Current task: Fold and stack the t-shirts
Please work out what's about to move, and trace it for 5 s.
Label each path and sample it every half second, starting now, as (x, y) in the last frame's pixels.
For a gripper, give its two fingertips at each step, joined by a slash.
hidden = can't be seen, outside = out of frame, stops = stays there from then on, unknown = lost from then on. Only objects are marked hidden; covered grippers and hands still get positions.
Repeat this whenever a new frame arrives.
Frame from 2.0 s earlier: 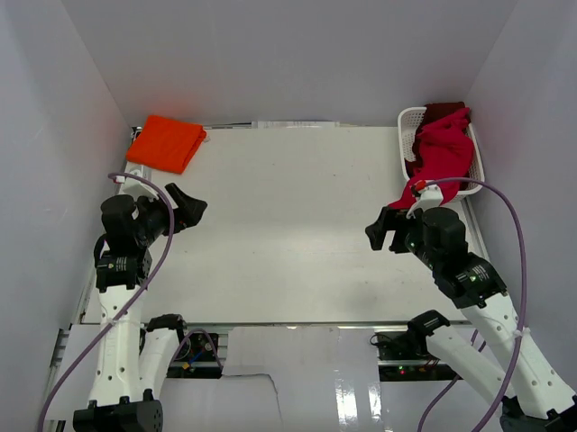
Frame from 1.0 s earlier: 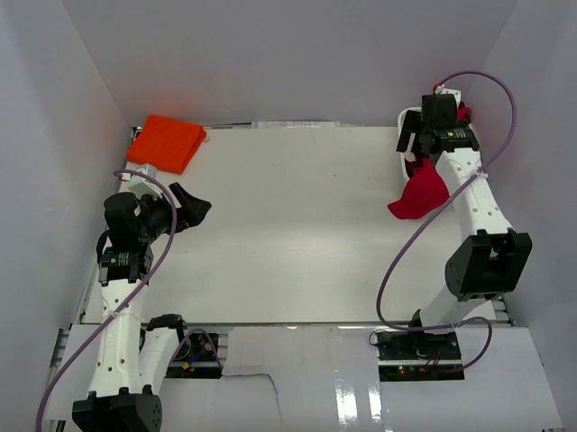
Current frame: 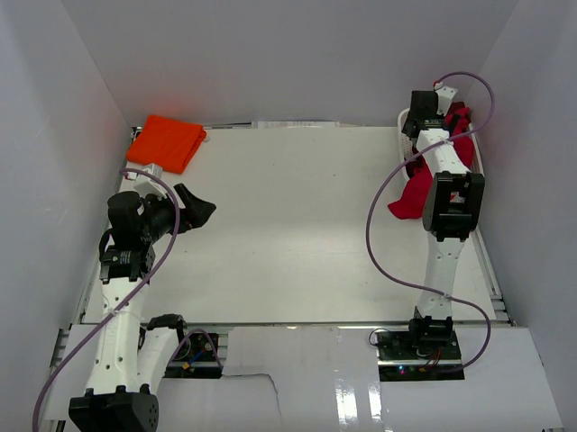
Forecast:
red t-shirt: (437, 165) (437, 165) (436, 162) (399, 136) (349, 159) (315, 216) (308, 240) stops
robot's right gripper: (420, 132)/(445, 141) (440, 140)/(444, 142) (439, 129)/(440, 129) (407, 83)/(407, 83) (360, 98)/(360, 98) (310, 186)/(310, 186) (343, 228)/(344, 228) (358, 220)/(383, 215) (316, 257)/(336, 243) (302, 283)/(313, 263) (294, 282)/(300, 262)

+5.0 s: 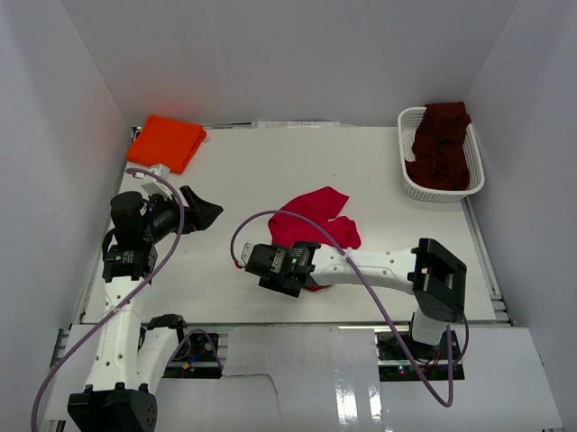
red t-shirt: (311, 239) (311, 239) (311, 239) (311, 239) (311, 239) (311, 239) (311, 239) (311, 239) (310, 238) (307, 225) (321, 215)
robot's left gripper: (199, 210)/(221, 207) (199, 210)/(221, 207) (200, 210)/(221, 207) (199, 210)/(221, 207) (200, 210)/(221, 207) (200, 210)/(221, 207) (200, 210)/(221, 207) (200, 210)/(222, 207) (200, 210)/(221, 207) (199, 209)/(221, 206) (217, 207)/(235, 204)
robot's right gripper: (294, 282)/(300, 262) (291, 278)/(295, 261) (296, 264)/(298, 256) (296, 261)/(297, 256) (290, 257)/(292, 251) (296, 269)/(298, 259) (297, 271)/(300, 260) (298, 264)/(299, 262) (276, 257)/(276, 257) (304, 148)/(304, 148) (340, 116)/(340, 116)

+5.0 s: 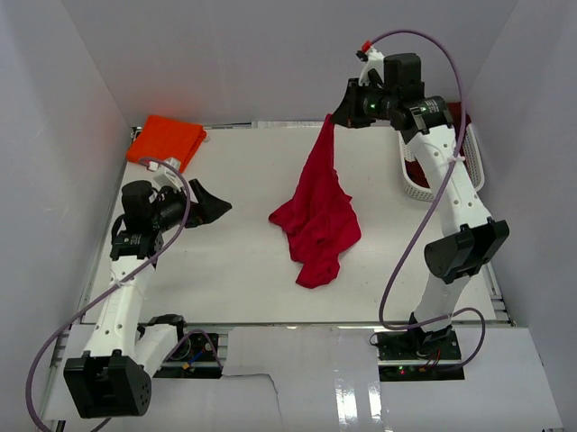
red t-shirt: (319, 215) (337, 210) (338, 210) (339, 211) (339, 210) (338, 208) (337, 207) (336, 205) stops
robot's left gripper: (211, 208)/(230, 205) (273, 223)/(291, 224) (317, 211)/(336, 230) (348, 216)/(357, 242) (353, 219)/(359, 245) (363, 207)/(370, 233) (352, 192)/(363, 216) (337, 192)/(349, 211) (343, 206)/(343, 206) (335, 189)/(344, 202) (337, 191)/(342, 198)
robot's right gripper: (331, 119)/(331, 119) (388, 109)/(388, 109) (388, 115)/(388, 115) (380, 129)/(380, 129) (377, 121)/(377, 121) (373, 119)/(373, 119) stops

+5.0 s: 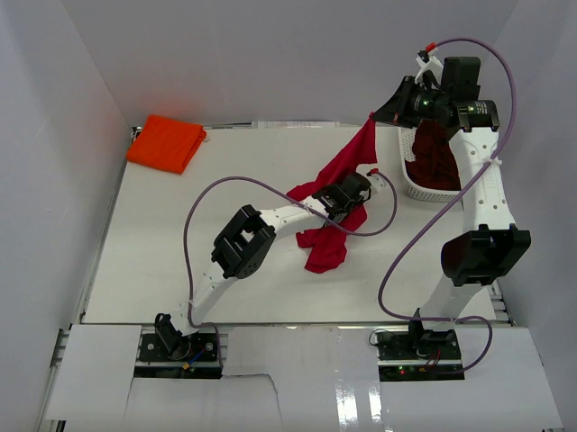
red t-shirt: (336, 202) (336, 200) (336, 200) (336, 202) (338, 201) (340, 202) (327, 219) (315, 243) (312, 266) (316, 265) (311, 260)
robot's left gripper: (337, 191)/(342, 198) (338, 193)/(340, 196) (339, 197)/(339, 197) (345, 193)/(345, 193) (341, 224)/(341, 224) (300, 208)/(300, 208) (256, 223)/(256, 223) (219, 234)/(219, 234) (187, 228)/(187, 228) (220, 229)/(220, 229) (218, 215)/(218, 215)
robot's right gripper: (373, 117)/(373, 117) (372, 116)/(372, 116) (372, 115)/(372, 115) (374, 113)/(374, 113) (375, 114)/(375, 114) (387, 124)/(387, 124) (408, 148)/(408, 148) (437, 193)/(437, 193) (450, 213)/(450, 213) (413, 199)/(413, 199) (408, 192)/(408, 192)

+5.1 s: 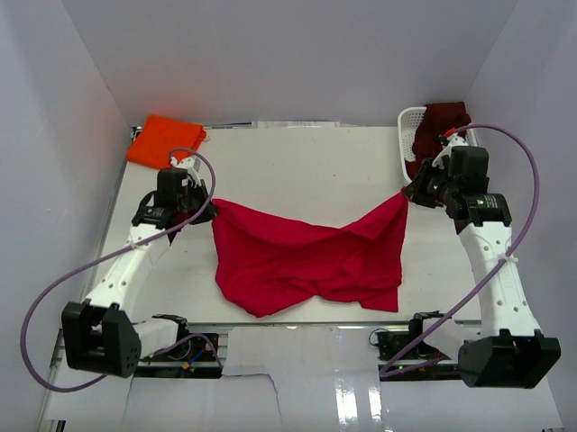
red t-shirt: (309, 259) (308, 251) (307, 248) stops
robot's left gripper: (218, 211)/(218, 211) (224, 198)/(224, 198) (219, 194)/(228, 191) (200, 194)/(218, 186) (204, 195)/(219, 188) (214, 194)/(226, 190) (221, 193)/(222, 193) (223, 193)/(223, 193) (218, 195)/(218, 195) stops
robot's right gripper: (405, 191)/(405, 191) (388, 189)/(388, 189) (379, 177)/(379, 177) (379, 172)/(379, 172) (379, 172)/(379, 172) (379, 172)/(379, 172) (379, 172)/(379, 172) (377, 170)/(377, 170) (367, 171)/(367, 171) (361, 174)/(365, 180) (377, 156)/(392, 159)

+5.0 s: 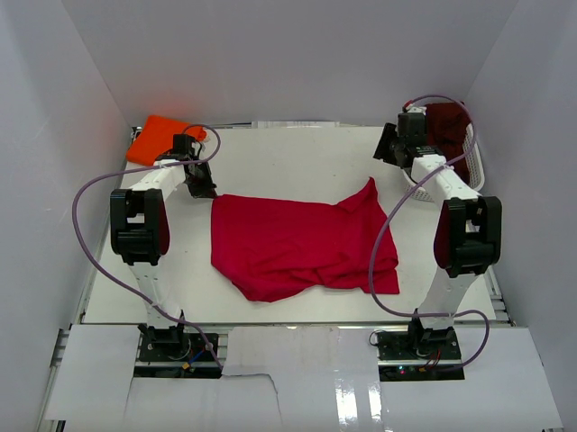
red t-shirt: (305, 244) (305, 244) (305, 244) (305, 244) (305, 244) (304, 235) (304, 223) (303, 214) (301, 199) (305, 193) (315, 195)
robot's left gripper: (217, 196)/(217, 196) (217, 196)/(217, 196) (217, 196)/(217, 196) (216, 196)/(216, 196) (216, 196)/(216, 196) (219, 193)/(219, 193) (211, 168)/(211, 168) (204, 163)/(204, 163) (193, 149)/(193, 149) (178, 138)/(178, 138) (210, 143)/(210, 143)
robot's right gripper: (377, 153)/(390, 157) (369, 173)/(385, 174) (367, 180)/(380, 181) (365, 181)/(375, 182) (370, 180)/(370, 180) (370, 176)/(370, 176) (380, 145)/(380, 145) (381, 138)/(381, 138) (406, 121)/(406, 121) (414, 121)/(414, 121) (406, 117)/(406, 117)

